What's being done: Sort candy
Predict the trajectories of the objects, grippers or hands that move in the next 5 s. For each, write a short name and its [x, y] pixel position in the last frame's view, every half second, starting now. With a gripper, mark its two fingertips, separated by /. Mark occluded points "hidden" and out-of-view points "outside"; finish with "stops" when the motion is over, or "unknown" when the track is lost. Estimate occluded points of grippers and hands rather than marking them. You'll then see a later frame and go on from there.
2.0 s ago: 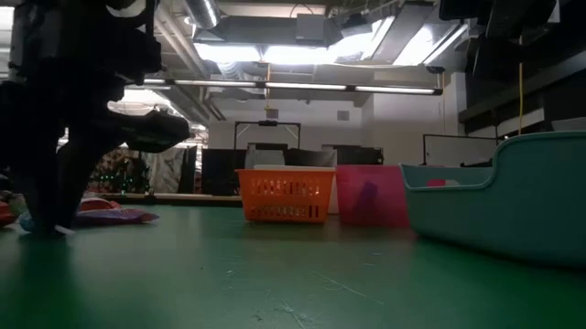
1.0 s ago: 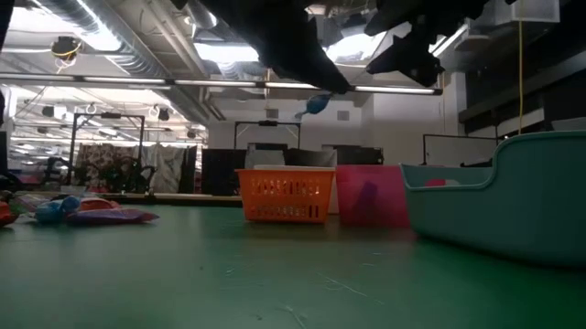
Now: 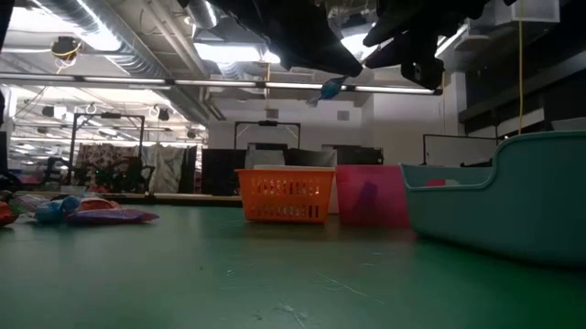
blue lollipop: [330, 90] [331, 90] [331, 88] [331, 88] [330, 88] [330, 88] [336, 100] [351, 131] [368, 151] [403, 160] hidden
robot's left gripper: [358, 71]/[358, 71] [358, 71]/[358, 71] [359, 68]/[359, 68] [359, 68]/[359, 68] [359, 68]/[359, 68] [359, 68]/[359, 68] [359, 67]/[362, 64] [345, 75]/[354, 73] [344, 75]/[353, 73] [314, 65]/[319, 61] [179, 110]/[175, 102]
robot's right gripper: [366, 46]/[369, 66] [368, 56]/[368, 59] [368, 56]/[368, 57] [366, 49]/[367, 61] [364, 51]/[367, 65] [366, 58]/[366, 59] [365, 58]/[365, 59] [378, 99]/[378, 99] [385, 125]/[385, 125] [412, 133]/[413, 133] [409, 134]/[414, 134]

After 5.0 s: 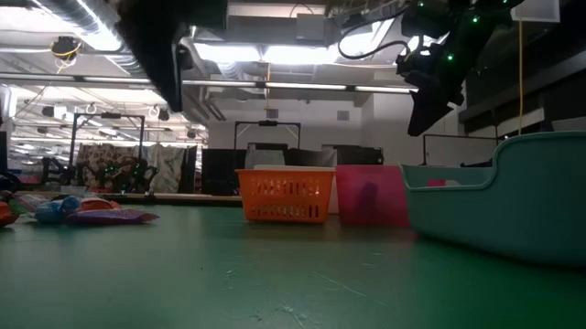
purple candy packet: [112, 217] [112, 217] [109, 216] [101, 216] [171, 190] [261, 154] [352, 117] hidden hidden hidden hidden
orange candy packet: [92, 207] [92, 207] [92, 207] [86, 207] [134, 211] [147, 212] stops
blue lollipop: [49, 212] [49, 212] [46, 213] [36, 214] stops
robot's left gripper: [179, 110]/[175, 102] [159, 156]/[154, 155] [139, 210]/[123, 217] [129, 233]/[118, 236] [199, 189]/[199, 189] [336, 94]/[336, 94] [402, 71]/[402, 71] [390, 80]/[395, 76] [306, 32]/[306, 24] [205, 82]/[204, 72] [145, 158]/[142, 148]

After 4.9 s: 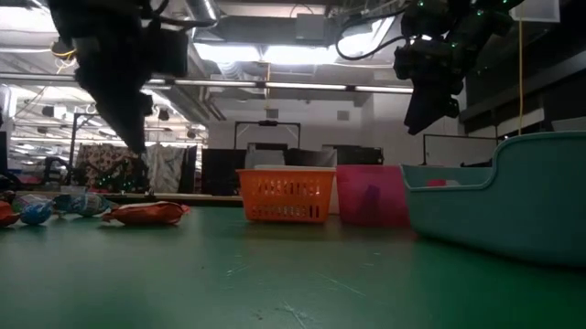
orange candy packet: [147, 213] [147, 213] [147, 213] [156, 212] [203, 169] [272, 100] [268, 148] [266, 186] stops
robot's left gripper: [140, 151]/[137, 143] [154, 184]/[148, 171] [142, 222]/[130, 220] [143, 229]/[137, 231] [184, 189]/[183, 185] [265, 113]/[268, 110] [274, 122]/[280, 119] [252, 124]/[259, 115] [110, 148]/[117, 146] [97, 163]/[105, 162] [80, 201]/[87, 200]
robot's right gripper: [406, 124]/[410, 132] [405, 123]/[409, 132] [405, 123]/[409, 132] [410, 110]/[411, 120] [426, 56]/[421, 72] [423, 35]/[416, 52] stops

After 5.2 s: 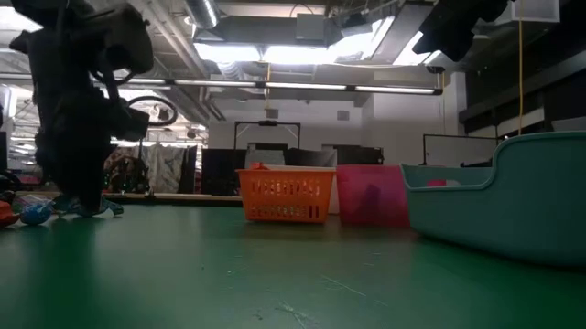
teal wrapped candy: [87, 205] [96, 199] [205, 90] [325, 44] [433, 52] [485, 104] hidden hidden hidden hidden hidden
blue lollipop: [35, 214] [35, 214] [35, 214] [35, 214] [35, 214] [35, 214] [35, 214] [35, 214] [36, 214] [41, 213] [84, 212]
robot's left gripper: [85, 211]/[93, 210] [96, 210]/[101, 207] [212, 107]/[215, 91] [322, 9]/outside [446, 45]/[456, 30] [473, 96]/[502, 64] [378, 78]/[389, 51] [172, 81]/[170, 60] outside outside outside/[9, 212]

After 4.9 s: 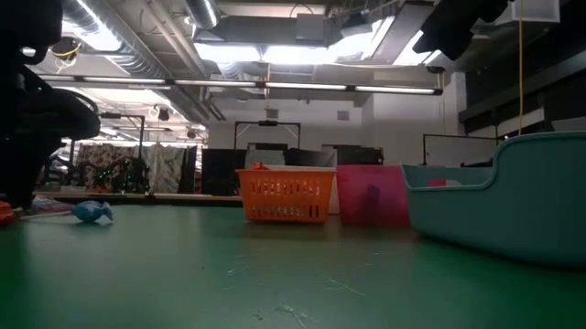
blue lollipop: [83, 212] [84, 214] [84, 214] [89, 214] [110, 215] stops
dark-wrapped lollipop: hidden hidden [14, 203] [30, 203] [84, 181] [159, 120] [219, 69] [223, 58] [230, 38] [234, 31] [232, 31]
robot's left gripper: outside/[12, 211] outside/[21, 209] outside/[27, 219] [9, 219]/[26, 217] [90, 190]/[101, 184] [207, 95]/[211, 84] [229, 65]/[232, 56] [232, 57]/[234, 48] [238, 33]/[239, 24] [240, 25]/[241, 16] [240, 25]/[241, 15]
robot's right gripper: [423, 33]/[415, 50] [423, 33]/[415, 50] [423, 33]/[415, 50] [422, 33]/[415, 50] [407, 28]/[401, 45] outside/[313, 9] outside/[273, 5] [256, 23]/[260, 40] [253, 2]/[257, 21] outside/[232, 13] outside/[229, 0]

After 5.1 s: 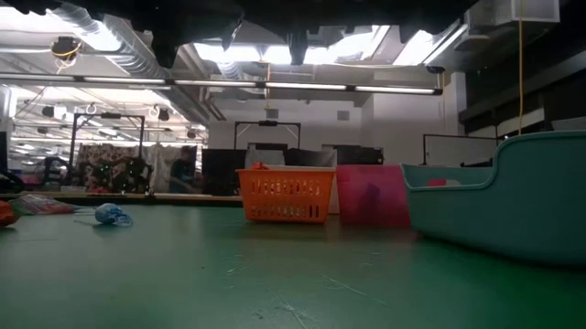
blue lollipop: [110, 215] [110, 215] [110, 215] [110, 215] [110, 215] [110, 215] [110, 215] [168, 166] [225, 117] hidden hidden
robot's left gripper: [240, 26]/[241, 14] [238, 36]/[238, 12] [236, 42]/[235, 19] [230, 52]/[226, 30] [147, 163]/[128, 159] [103, 198]/[80, 202] [82, 222]/[64, 224] [72, 222]/[72, 222] [174, 144]/[174, 144] [251, 13]/[251, 13] [253, 0]/[253, 0]
robot's right gripper: outside/[229, 1] outside [561, 23]/[554, 37] outside outside outside/[569, 87] [551, 29]/[535, 69] outside/[466, 16] outside/[376, 16] outside outside

